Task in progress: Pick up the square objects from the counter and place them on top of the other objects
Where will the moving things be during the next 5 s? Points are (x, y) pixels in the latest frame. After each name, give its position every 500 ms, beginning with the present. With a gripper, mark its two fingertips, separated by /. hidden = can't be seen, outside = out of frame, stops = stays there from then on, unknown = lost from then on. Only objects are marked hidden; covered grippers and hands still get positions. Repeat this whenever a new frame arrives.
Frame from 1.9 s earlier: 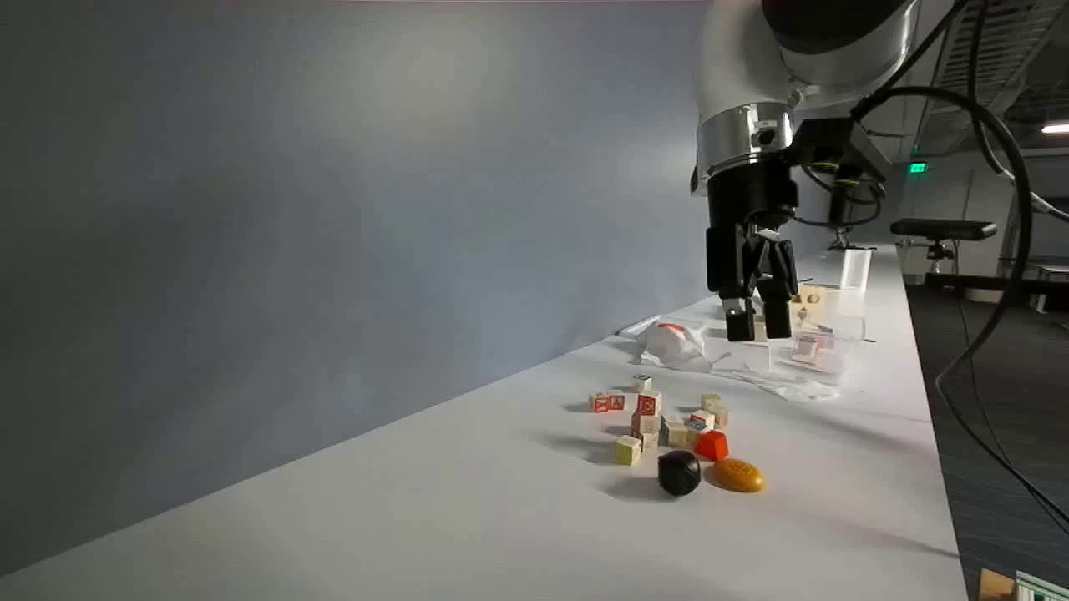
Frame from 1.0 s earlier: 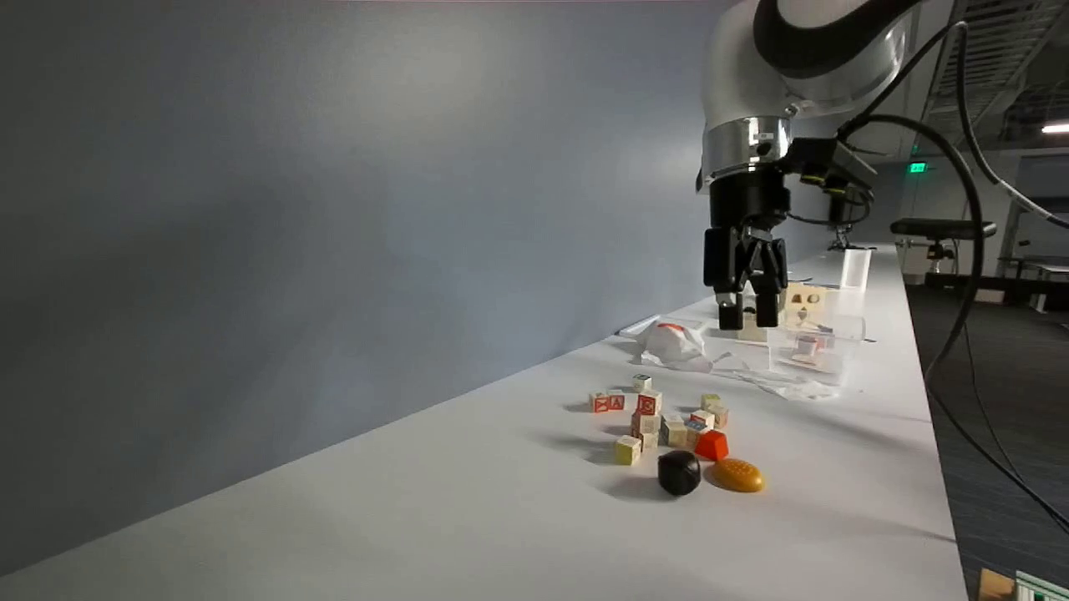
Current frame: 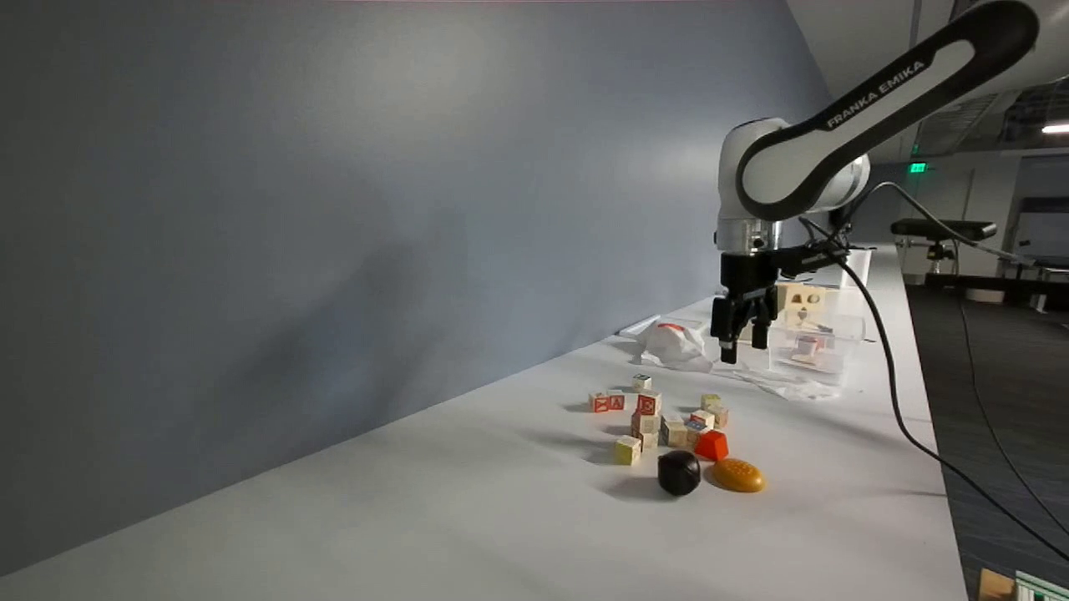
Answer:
wooden letter block with orange markings: (718, 416) (718, 416) (718, 416) (718, 416) (718, 416) (718, 416) (718, 416) (718, 416) (718, 415) (712, 405) (692, 376)
gripper: (759, 348)/(730, 361) (758, 354)/(729, 368) (754, 371)/(730, 383) (744, 387)/(725, 399) (734, 386)/(720, 400) (731, 397)/(722, 413) (730, 400)/(722, 416) (730, 402)/(721, 416) (729, 407)/(722, 416) (726, 411)/(721, 417) (699, 372)/(695, 378)

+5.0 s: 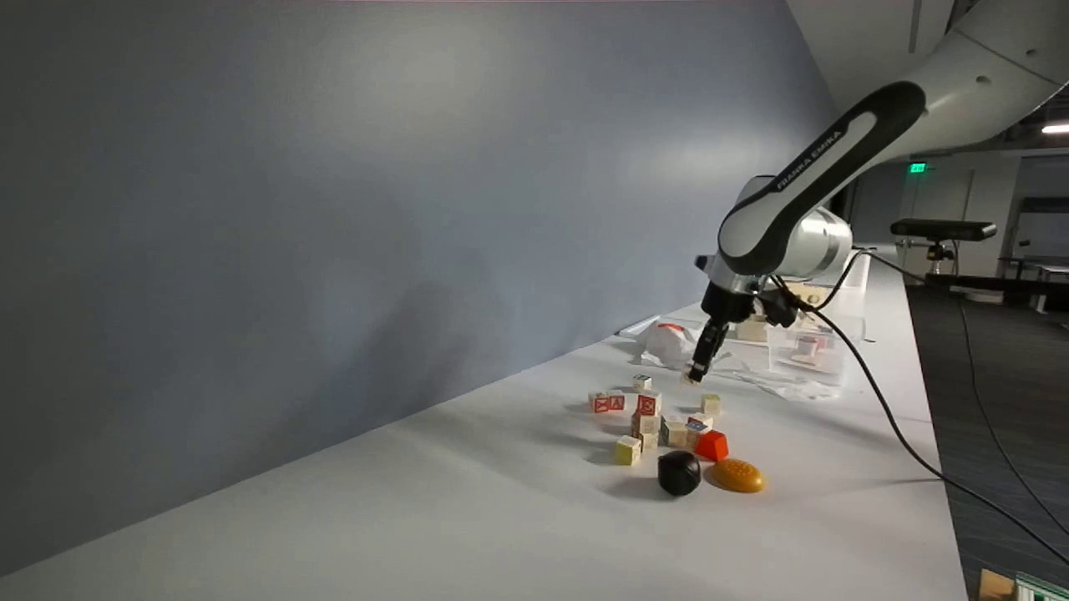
wooden letter block with orange markings: (692, 376) (665, 356) (660, 362) (659, 371) (656, 377) (652, 382) stops
gripper: (699, 372)/(695, 378) (671, 352)/(670, 358) (667, 359)/(668, 365) (667, 369)/(667, 374) (663, 375)/(662, 381) (659, 377)/(657, 383) (657, 380)/(655, 387) (658, 376)/(653, 386) (662, 368)/(656, 385) (698, 342)/(691, 352) (741, 331)/(724, 340)

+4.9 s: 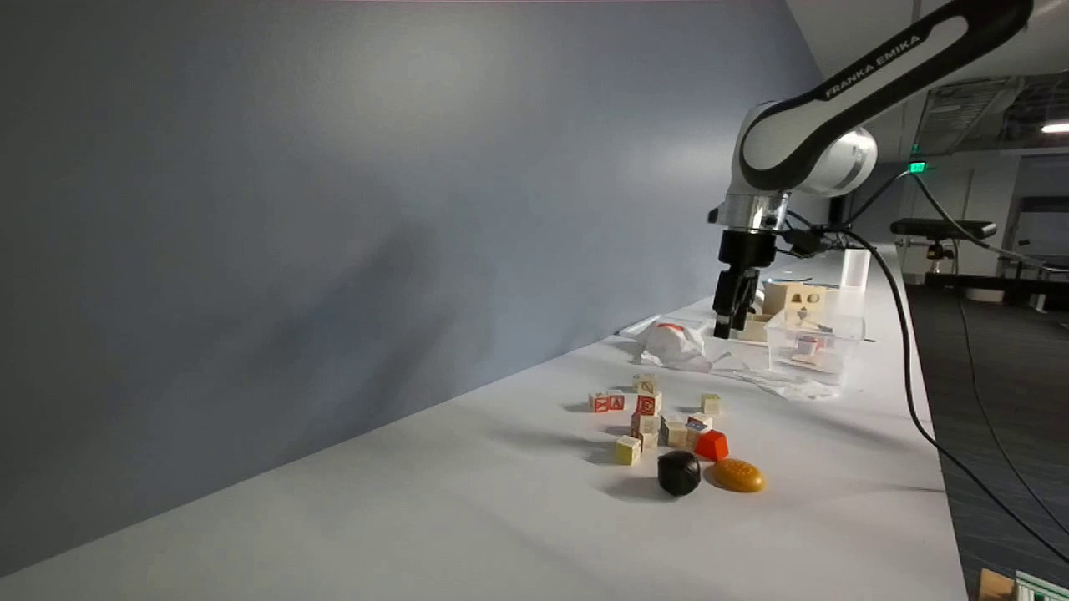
wooden letter block with yellow markings: (710, 404) (710, 404) (710, 404) (710, 404) (710, 404) (710, 404) (709, 402) (708, 399) (683, 365) (664, 342) (660, 344)
gripper: (737, 329)/(722, 337) (762, 363)/(731, 374) (767, 389)/(727, 397) (757, 393)/(716, 398) (739, 401)/(697, 402) (728, 403)/(696, 402) (726, 405)/(699, 404) (717, 401)/(701, 401) (689, 356)/(676, 356) (660, 336)/(651, 337) (667, 341)/(660, 341)

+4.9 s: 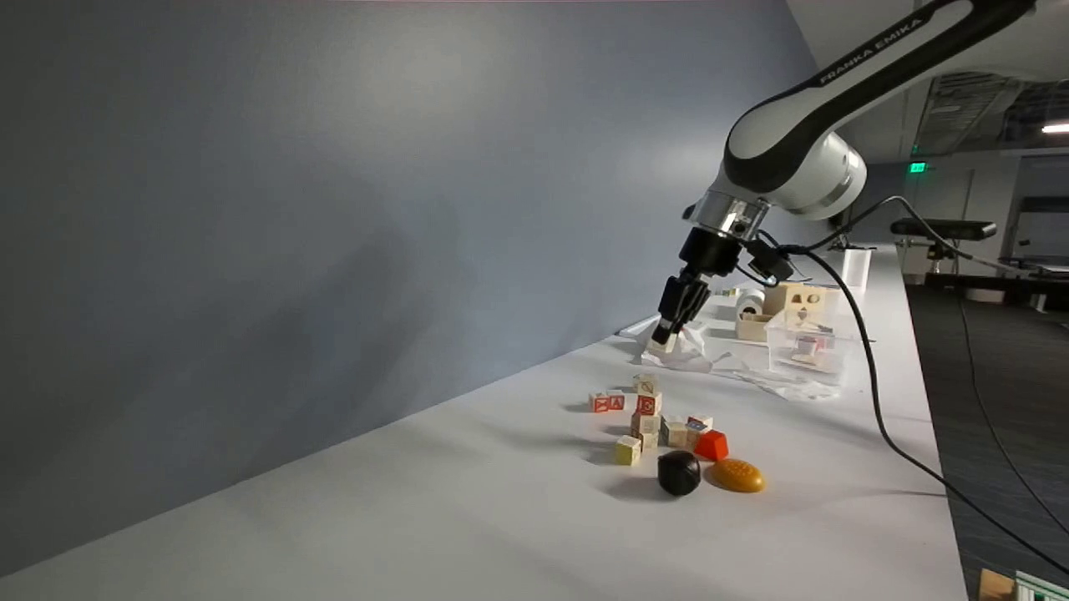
wooden letter block with yellow markings: (663, 344) (653, 343) (643, 342) (648, 348) (652, 353) (653, 357) stops
gripper: (667, 341)/(659, 341) (660, 338)/(653, 339) (645, 338)/(639, 340) (651, 344)/(646, 347) (657, 346)/(654, 350) (658, 353)/(654, 358) (656, 358)/(652, 363) (657, 365)/(653, 370) (653, 362)/(649, 367) (654, 362)/(649, 370) (659, 352)/(649, 366)

